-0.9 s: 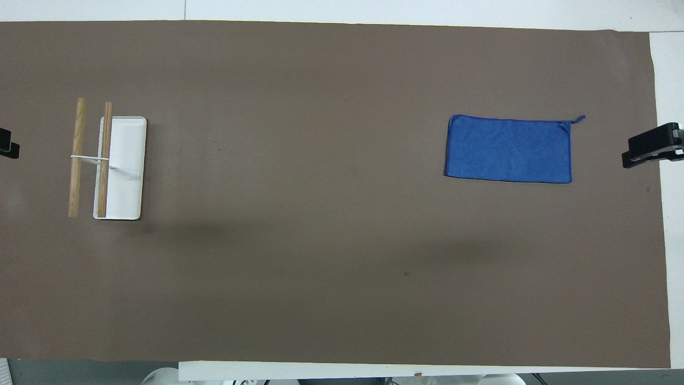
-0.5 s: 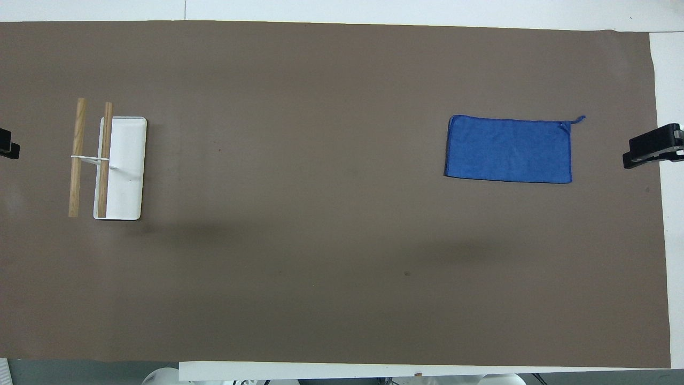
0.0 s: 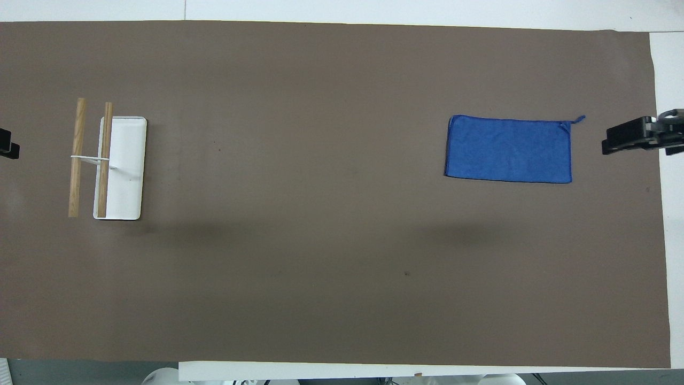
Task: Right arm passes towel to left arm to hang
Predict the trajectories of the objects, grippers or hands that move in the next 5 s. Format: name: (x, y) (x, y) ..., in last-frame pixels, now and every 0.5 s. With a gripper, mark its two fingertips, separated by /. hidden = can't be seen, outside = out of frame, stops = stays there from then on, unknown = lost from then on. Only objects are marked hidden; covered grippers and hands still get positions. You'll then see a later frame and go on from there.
blue towel: (509, 150) (509, 150) (509, 150) (509, 149) (508, 149) (499, 149) (422, 152) (316, 156) (235, 153) (208, 158) (203, 160)
robot's left gripper: (11, 152)/outside (11, 152)/outside (11, 152)/outside (11, 152)/outside (12, 152)/outside (13, 146)/outside (14, 146)/outside (21, 144)/outside (61, 120)/(8, 144) (84, 92)/(49, 137) (124, 113)/(98, 162)
robot's right gripper: (661, 147)/(602, 147) (548, 124)/(506, 124) (529, 137)/(492, 136) (521, 145)/(486, 145) (509, 145)/(496, 145) (505, 143)/(503, 143) (434, 130)/(432, 129) (336, 137)/(334, 134) (258, 136)/(257, 133) (225, 147)/(224, 143) (224, 147)/(223, 144)

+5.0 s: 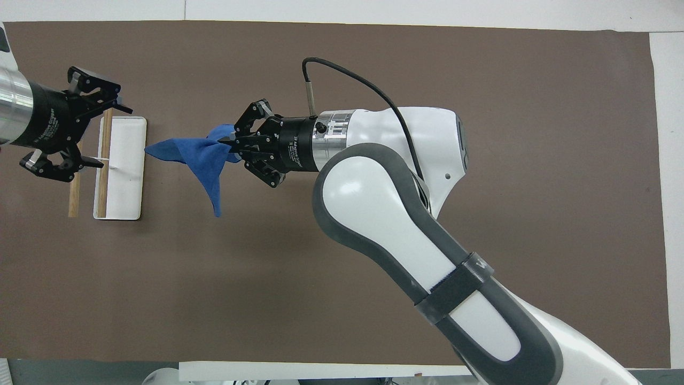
blue towel: (203, 160) (203, 160) (204, 161) (186, 168) (131, 183) (103, 176) (87, 168) (83, 166) (89, 166) (94, 167) (101, 167)
robot's left gripper: (122, 109)/(96, 158) (150, 135)/(128, 185) (165, 149)/(159, 166) (143, 153)/(142, 154) (56, 148)/(55, 149) (24, 143)/(22, 143) outside outside (5, 151)/(4, 152) (31, 156)/(29, 156) outside
robot's right gripper: (224, 147)/(223, 144) (224, 147)/(223, 144) (224, 148)/(223, 145) (225, 152)/(223, 143) (301, 150)/(272, 115) (450, 114)/(406, 105) (569, 104)/(508, 102) (666, 133)/(598, 130) outside/(620, 142) (683, 157)/(618, 155) (680, 158)/(615, 157)

